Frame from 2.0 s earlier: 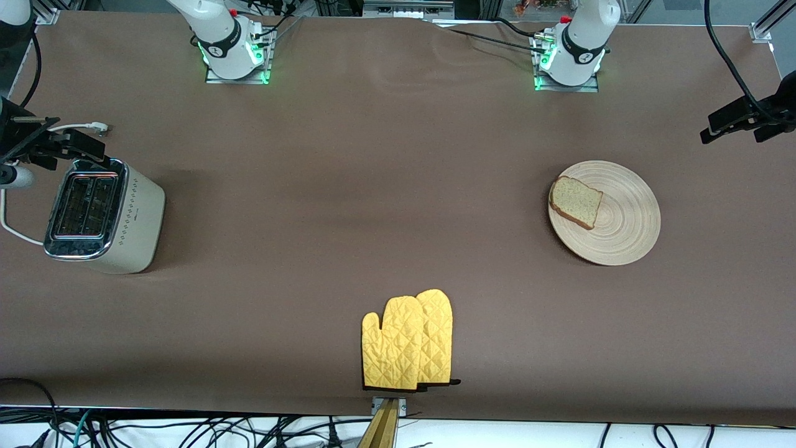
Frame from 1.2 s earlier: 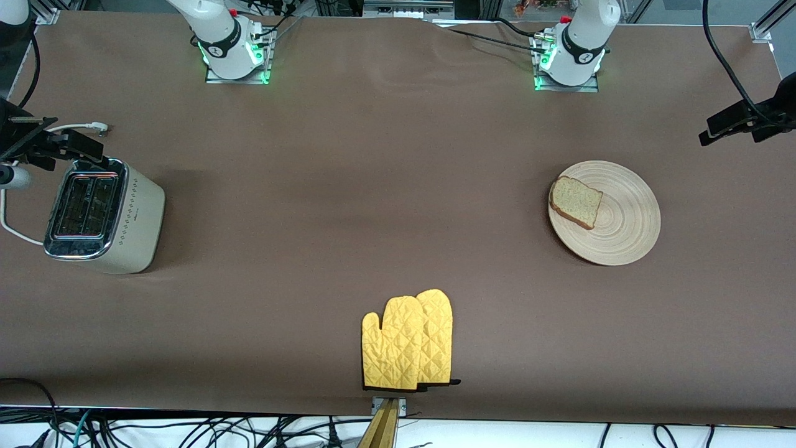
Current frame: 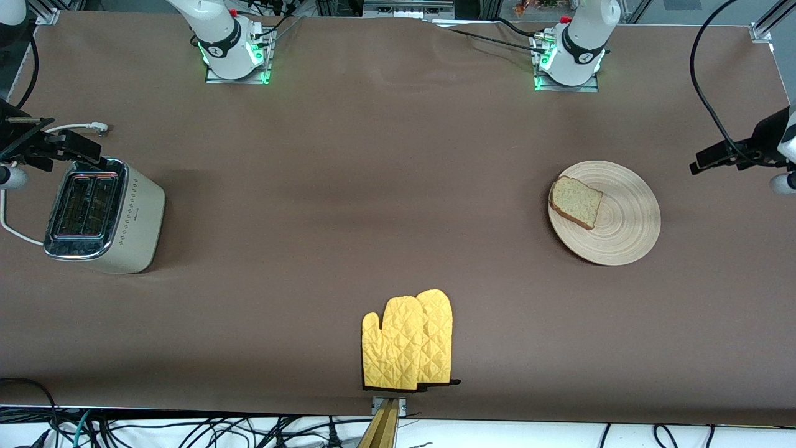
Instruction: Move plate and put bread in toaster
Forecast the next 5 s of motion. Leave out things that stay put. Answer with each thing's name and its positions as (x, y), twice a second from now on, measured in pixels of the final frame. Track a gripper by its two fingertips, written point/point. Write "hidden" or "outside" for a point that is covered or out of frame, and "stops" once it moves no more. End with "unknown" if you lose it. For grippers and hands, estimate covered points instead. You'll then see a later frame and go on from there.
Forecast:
robot's left gripper: (694, 169)/(736, 164) (685, 186)/(723, 183) (673, 197)/(708, 195) (659, 199)/(685, 206) (660, 194)/(676, 206) (662, 190)/(673, 204) (665, 197)/(674, 211) (663, 192)/(667, 204) (658, 197)/(661, 206) (655, 201)/(657, 208) (650, 204)/(651, 209)

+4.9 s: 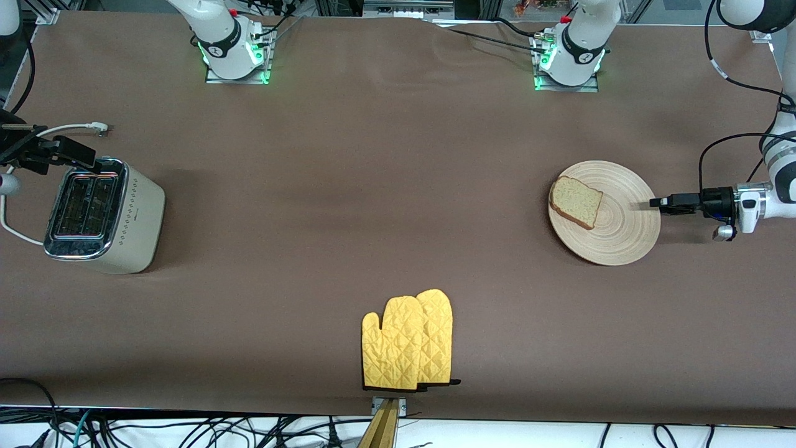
round wooden plate: (604, 213) (599, 213) (598, 214) (585, 220) (568, 226) (512, 232) (437, 238) (395, 228) (380, 219) stops
slice of bread: (576, 202) (571, 202) (569, 203) (556, 212) (539, 216) (486, 222) (412, 229) (371, 218) (359, 211) stops
robot's left gripper: (651, 203)/(652, 209) (640, 208)/(641, 212) (636, 212)/(637, 213) (627, 213)/(627, 214) (609, 219)/(609, 220) (558, 229)/(558, 230) (483, 233)/(484, 234) (442, 225)/(443, 226) (424, 219)/(425, 220) stops
robot's right gripper: (49, 170)/(97, 170) (42, 171)/(92, 171) (40, 171)/(91, 171) (44, 175)/(94, 175) (48, 176)/(97, 176) (53, 178)/(102, 178) (55, 179)/(103, 179) (56, 180)/(104, 180) (57, 182)/(105, 182) (65, 186)/(112, 186) (80, 188)/(127, 188)

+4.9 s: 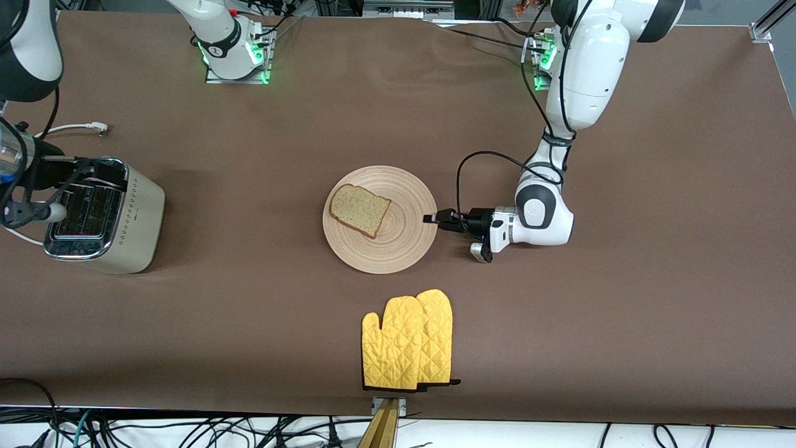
robot's left gripper: (424, 219)/(425, 220) (436, 225)/(441, 229) (518, 231)/(529, 238) (602, 195)/(630, 203) (658, 160)/(703, 166) (666, 163)/(714, 162) stops
robot's right gripper: (77, 188)/(123, 187) (139, 193)/(184, 195) (232, 208)/(272, 215) (300, 218)/(336, 225) (316, 214)/(350, 219) (325, 209)/(358, 215) (330, 202)/(361, 209) (334, 202)/(354, 206) (341, 204)/(347, 205) stops

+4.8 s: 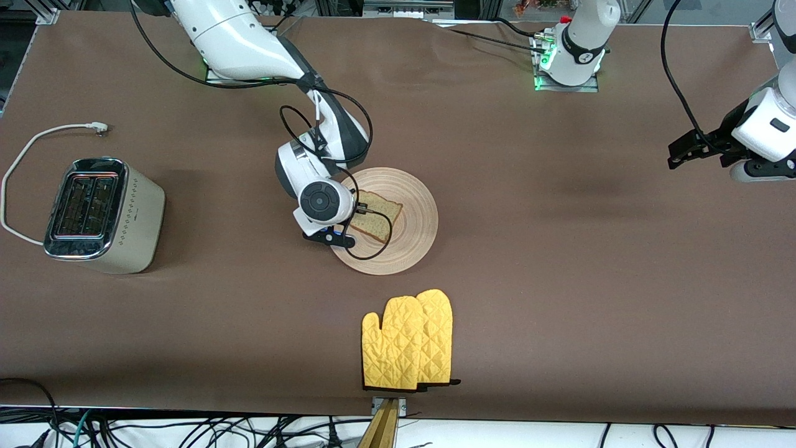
slice of bread: (373, 215) (367, 216) (361, 216) (347, 217) (329, 214) (291, 202) (243, 186) (187, 171) (111, 164) (63, 169) (54, 178)
robot's right gripper: (346, 205)/(346, 205) (341, 207)/(341, 207) (337, 205)/(338, 205) (333, 204)/(333, 204) (325, 201)/(326, 201) (308, 187)/(309, 187) (255, 175)/(256, 175) (159, 153)/(159, 153) (65, 140)/(65, 140) (18, 153)/(18, 153) (17, 162)/(17, 162)

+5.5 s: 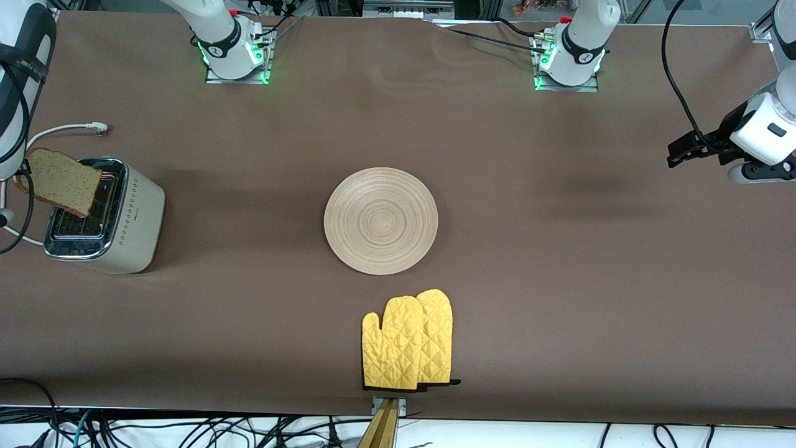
slice of bread: (60, 182) (61, 186) (62, 190) (64, 192) (67, 194) (74, 200) (81, 205) (85, 207) stops
robot's right gripper: (19, 166)/(20, 166) (27, 178)/(28, 178) (33, 182)/(34, 182) (40, 185)/(40, 185) (49, 190)/(50, 190) (56, 196)/(56, 195) (57, 198)/(58, 198) (70, 210)/(71, 210) (53, 214)/(77, 212) (22, 207)/(71, 204) (70, 207)/(114, 199)

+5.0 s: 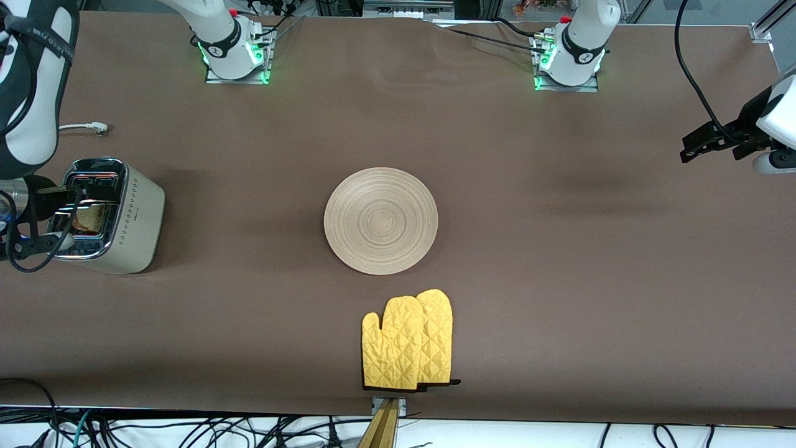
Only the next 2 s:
robot's right gripper: (72, 207)/(116, 199) (88, 200)/(133, 191) (50, 185)/(99, 177) (20, 162)/(70, 158) (26, 158)/(75, 157)

